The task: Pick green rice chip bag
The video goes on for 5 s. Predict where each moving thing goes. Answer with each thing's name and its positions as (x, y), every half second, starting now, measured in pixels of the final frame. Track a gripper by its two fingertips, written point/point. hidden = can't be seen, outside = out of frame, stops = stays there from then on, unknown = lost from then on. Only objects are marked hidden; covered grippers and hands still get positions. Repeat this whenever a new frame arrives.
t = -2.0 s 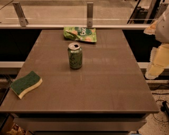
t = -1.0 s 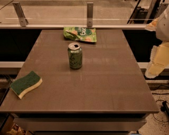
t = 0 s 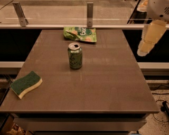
robot gripper: (140, 54)/(138, 9) (133, 48)/(130, 5) (124, 44)/(119, 5) (118, 41)/(112, 7) (113, 39)/(108, 6) (110, 39)/(107, 6) (107, 39)/(106, 8) (104, 41)/(103, 12) (101, 43)/(101, 15) (98, 43)/(98, 17) (95, 44)/(95, 19)

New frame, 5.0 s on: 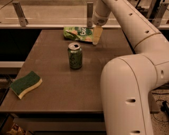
green rice chip bag: (80, 34) (80, 34) (80, 34) (80, 34) (80, 34) (80, 34) (79, 34) (79, 33) (78, 32) (78, 30) (78, 28)
robot gripper: (95, 44)/(95, 19) (92, 44)/(92, 20) (90, 44)/(90, 21) (87, 44)/(87, 21) (86, 45)/(86, 22) (84, 44)/(85, 25) (83, 42)/(84, 27) (83, 40)/(84, 29) (82, 39)/(83, 31) (82, 36)/(83, 29) (82, 33)/(83, 27)

